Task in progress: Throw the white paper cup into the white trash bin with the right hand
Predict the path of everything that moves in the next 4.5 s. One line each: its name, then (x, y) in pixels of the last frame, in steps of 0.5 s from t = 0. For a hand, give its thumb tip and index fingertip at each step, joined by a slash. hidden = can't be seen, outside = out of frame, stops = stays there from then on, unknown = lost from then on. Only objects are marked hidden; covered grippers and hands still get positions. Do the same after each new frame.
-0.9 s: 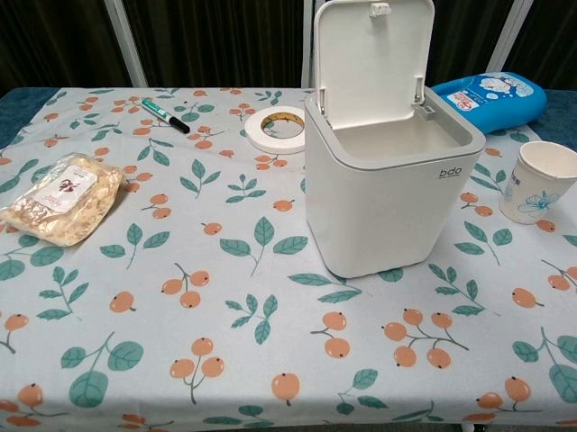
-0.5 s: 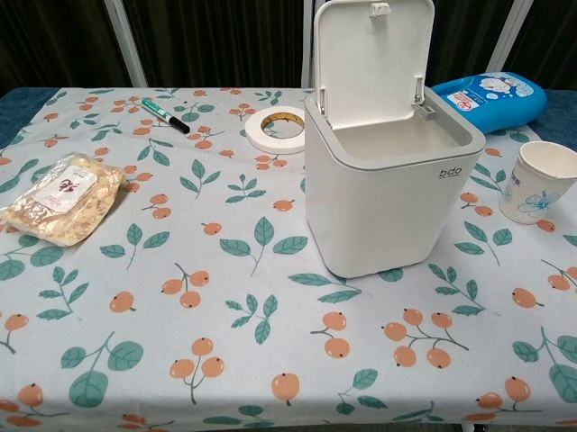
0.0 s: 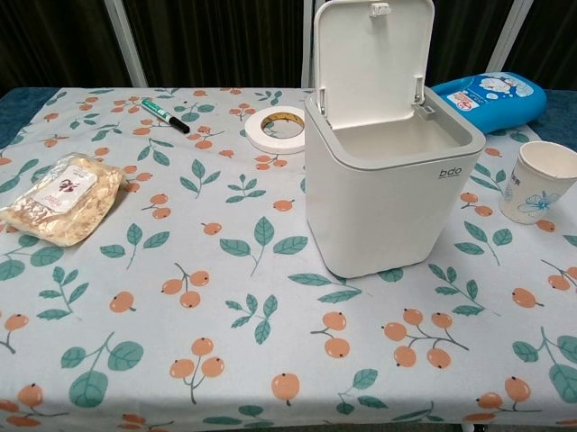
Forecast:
white paper cup: (537, 182) (537, 182) (537, 181) (539, 181) (542, 137) (521, 47) (454, 51) (393, 139) (373, 184) (371, 190)
black robot right hand: outside outside (542, 202)/(503, 130) (538, 195)/(503, 139) (545, 148)/(511, 101) (533, 56)/(493, 14) (458, 65)/(411, 9) (435, 102)/(382, 18) (503, 97)/(483, 4) outside

